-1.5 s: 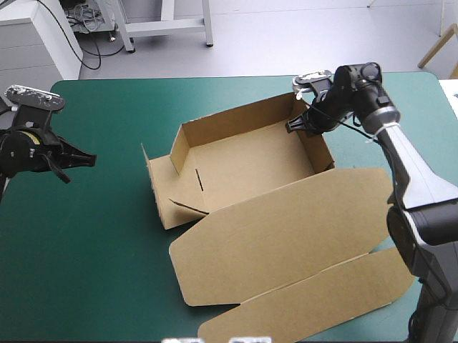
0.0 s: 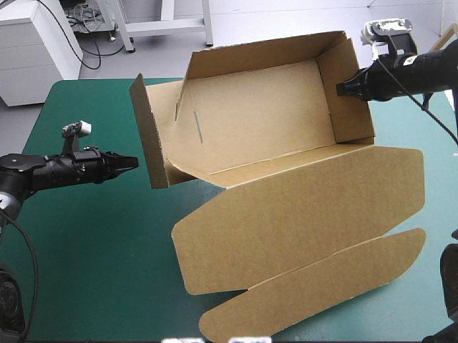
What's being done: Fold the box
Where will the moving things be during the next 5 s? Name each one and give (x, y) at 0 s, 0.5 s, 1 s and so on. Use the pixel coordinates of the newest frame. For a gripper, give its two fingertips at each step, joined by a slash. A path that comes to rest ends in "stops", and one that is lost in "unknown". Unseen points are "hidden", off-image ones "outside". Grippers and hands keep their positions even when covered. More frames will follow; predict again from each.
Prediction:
brown cardboard box: (284, 184) (285, 186) (286, 187) (276, 180) (276, 176) (275, 171) (275, 164) (275, 157) (275, 152) (273, 158) (254, 211)
left gripper: (138, 164)/(137, 159) (148, 156)/(146, 151) (157, 148)/(155, 143) (165, 139)/(160, 132) (185, 139)/(175, 128) (199, 135)/(187, 127) (203, 126)/(189, 121) (204, 117)/(189, 114) (205, 110)/(189, 108) (199, 116)/(188, 114) (189, 143)/(181, 141)
right gripper: (351, 91)/(359, 89) (349, 92)/(357, 90) (347, 93)/(355, 91) (331, 94)/(339, 92) (322, 91)/(330, 89) (314, 88)/(322, 86) (315, 84)/(323, 82) (319, 78)/(327, 77) (323, 75)/(331, 73) (323, 82)/(331, 81) (300, 123)/(307, 122)

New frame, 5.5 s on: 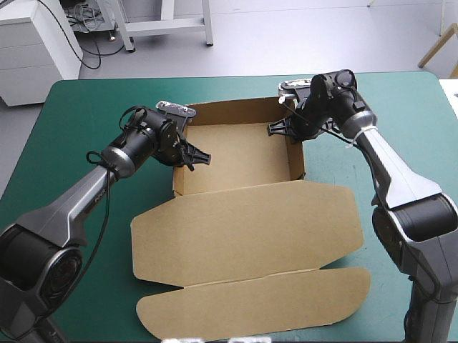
brown cardboard box: (248, 224) (247, 227) (246, 224) (246, 224) (246, 224) (246, 224) (246, 224) (246, 223) (253, 227) (289, 201) (319, 188)
left gripper: (185, 155)/(178, 153) (190, 161)/(180, 157) (195, 170)/(169, 161) (166, 146)/(138, 139) (137, 124)/(107, 119) (106, 166)/(79, 160) (106, 217)/(86, 210) stops
right gripper: (291, 139)/(298, 138) (289, 149)/(299, 147) (272, 155)/(304, 148) (287, 136)/(317, 129) (301, 117)/(330, 112) (299, 121)/(327, 116) (287, 134)/(316, 128) (281, 152)/(306, 148) (288, 152)/(297, 150) (326, 127)/(332, 126) (360, 120)/(372, 120)

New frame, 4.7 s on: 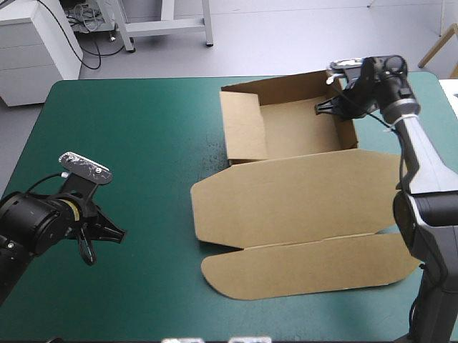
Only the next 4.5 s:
brown cardboard box: (302, 191) (326, 186) (351, 182) (370, 179) stops
left gripper: (104, 218)/(84, 212) (103, 217)/(83, 211) (102, 217)/(82, 210) (102, 217)/(82, 210) (100, 219)/(79, 213) (94, 234)/(67, 226) (87, 250)/(54, 240) (89, 265)/(54, 254) (96, 273)/(61, 262) (98, 272)/(62, 262)
right gripper: (339, 118)/(346, 117) (370, 120)/(384, 121) (401, 123)/(423, 125) (430, 113)/(455, 116) (441, 77)/(454, 80) (409, 123)/(430, 122) (377, 169)/(406, 163) (367, 218)/(401, 210) (374, 252)/(408, 243) (374, 255)/(409, 246)

